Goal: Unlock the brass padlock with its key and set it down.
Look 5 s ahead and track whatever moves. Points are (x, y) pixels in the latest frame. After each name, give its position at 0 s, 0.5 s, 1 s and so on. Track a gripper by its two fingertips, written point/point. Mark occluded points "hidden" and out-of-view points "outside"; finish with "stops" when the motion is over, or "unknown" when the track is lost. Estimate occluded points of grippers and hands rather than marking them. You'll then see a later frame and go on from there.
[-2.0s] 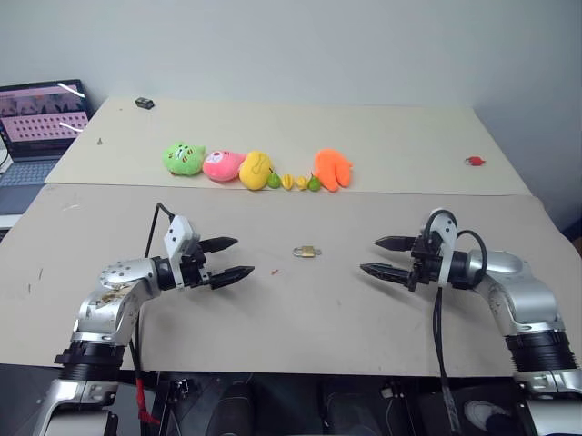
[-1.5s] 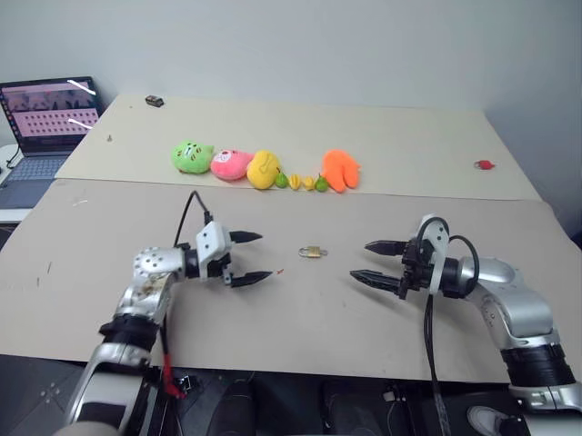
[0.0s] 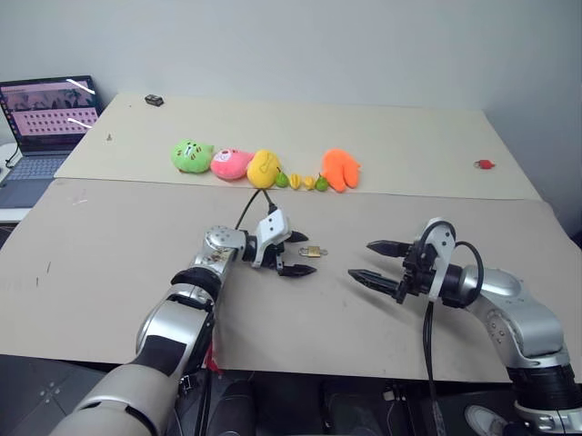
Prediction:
brass padlock: (311, 252) (311, 252) (311, 252) (312, 251) (315, 251) (319, 233) (312, 242) (312, 247) (316, 250) (318, 251) (313, 247)
small silver key: (324, 252) (324, 252) (324, 252) (324, 252) (326, 252) (332, 233) (326, 242) (326, 248) (331, 251) (332, 252) (327, 247)
left gripper: (309, 239)/(317, 270) (312, 237)/(320, 268) (314, 239)/(320, 261) (315, 243)/(319, 257) (317, 245)/(321, 256) (323, 227)/(325, 240) (316, 233)/(316, 248) (316, 240)/(316, 255) (320, 242)/(320, 258) (322, 243)/(322, 259) (317, 239)/(318, 254)
right gripper: (366, 245)/(347, 271) (374, 252)/(356, 277) (375, 252)/(356, 276) (375, 250)/(356, 275) (375, 245)/(356, 271) (373, 253)/(356, 281) (358, 236)/(342, 268) (347, 251)/(333, 275) (340, 247)/(331, 263) (342, 253)/(333, 269) (343, 243)/(331, 268)

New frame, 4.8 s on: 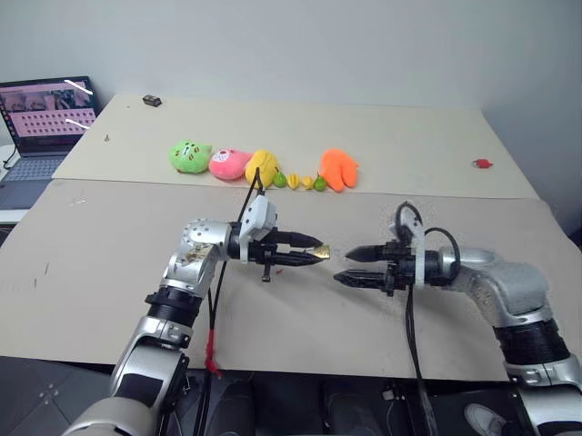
brass padlock: (319, 252) (304, 240) (289, 228) (289, 238) (293, 246) (295, 243) (296, 240) (296, 237) (296, 240) (296, 247) (295, 247)
small silver key: (334, 252) (318, 239) (302, 227) (303, 238) (307, 246) (309, 243) (310, 240) (309, 237) (309, 239) (309, 247) (309, 247)
left gripper: (323, 243)/(324, 260) (307, 234)/(309, 246) (291, 224)/(294, 232) (292, 234)/(294, 243) (296, 242)/(298, 250) (298, 239)/(299, 247) (299, 235)/(300, 243) (299, 233)/(300, 242) (299, 235)/(300, 243) (299, 242)/(300, 252) (299, 242)/(301, 252)
right gripper: (345, 255)/(333, 276) (339, 226)/(327, 256) (334, 196)/(321, 236) (320, 204)/(313, 247) (311, 221)/(309, 250) (311, 229)/(310, 246) (313, 234)/(311, 250) (311, 233)/(310, 238) (311, 235)/(310, 240) (310, 245)/(309, 249) (307, 233)/(305, 250)

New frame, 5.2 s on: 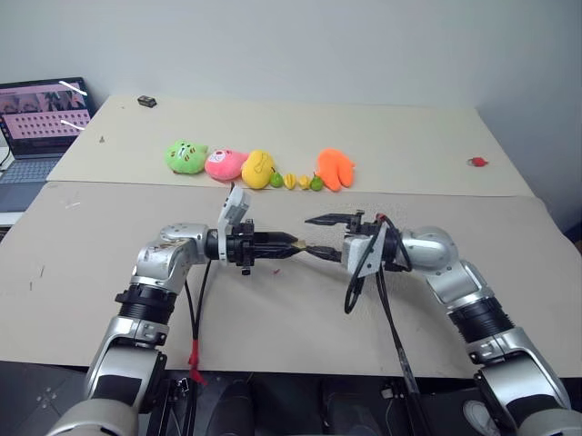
right gripper: (305, 222)/(303, 248) (299, 210)/(299, 241) (301, 221)/(301, 242) (303, 232)/(303, 243) (305, 243)/(305, 253) (291, 240)/(290, 261) (296, 234)/(300, 264) (304, 229)/(308, 253) (305, 236)/(308, 247) (305, 237)/(307, 246) (299, 233)/(302, 253)

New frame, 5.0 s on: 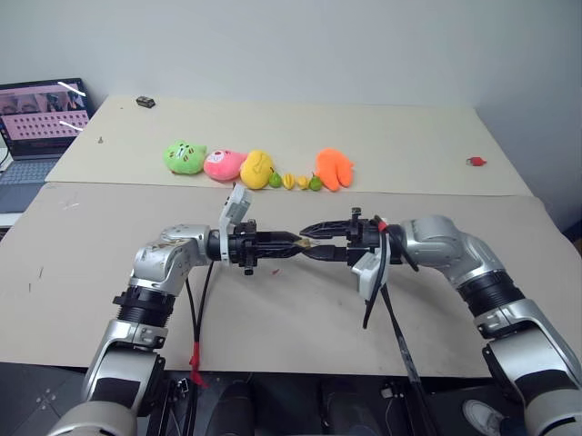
brass padlock: (299, 243) (298, 243) (298, 244) (299, 246) (302, 242) (304, 238) (306, 235) (294, 246) (282, 258) (282, 273) (286, 290)
left gripper: (302, 239)/(304, 249) (301, 238)/(303, 249) (300, 237)/(303, 250) (296, 232)/(302, 255) (298, 235)/(303, 251) (301, 238)/(304, 247) (304, 243)/(305, 245) (292, 226)/(293, 229) (281, 210)/(281, 213) (260, 230)/(260, 233) (235, 274)/(235, 277)
right gripper: (299, 233)/(302, 253) (298, 237)/(301, 249) (299, 237)/(300, 249) (300, 239)/(302, 250) (303, 235)/(305, 246) (306, 231)/(308, 242) (308, 228)/(310, 239) (296, 240)/(298, 250) (283, 251)/(286, 261) (283, 266)/(286, 276) (287, 283)/(291, 293)

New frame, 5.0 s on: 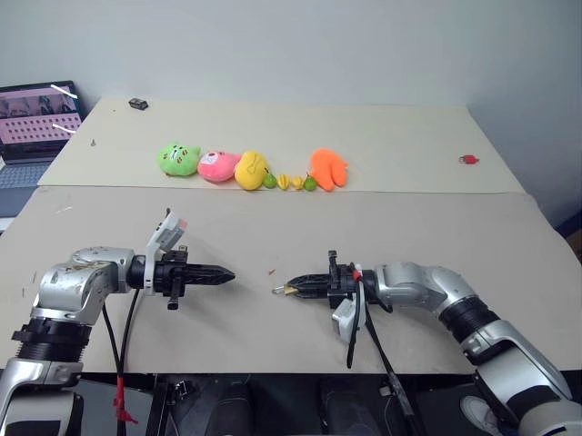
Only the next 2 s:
left gripper: (235, 274)/(235, 277) (246, 277)/(246, 280) (257, 279)/(257, 282) (260, 266)/(260, 268) (260, 243)/(260, 246)
right gripper: (287, 283)/(291, 293) (289, 285)/(293, 299) (292, 286)/(294, 304) (313, 253)/(311, 274) (351, 204)/(341, 223)

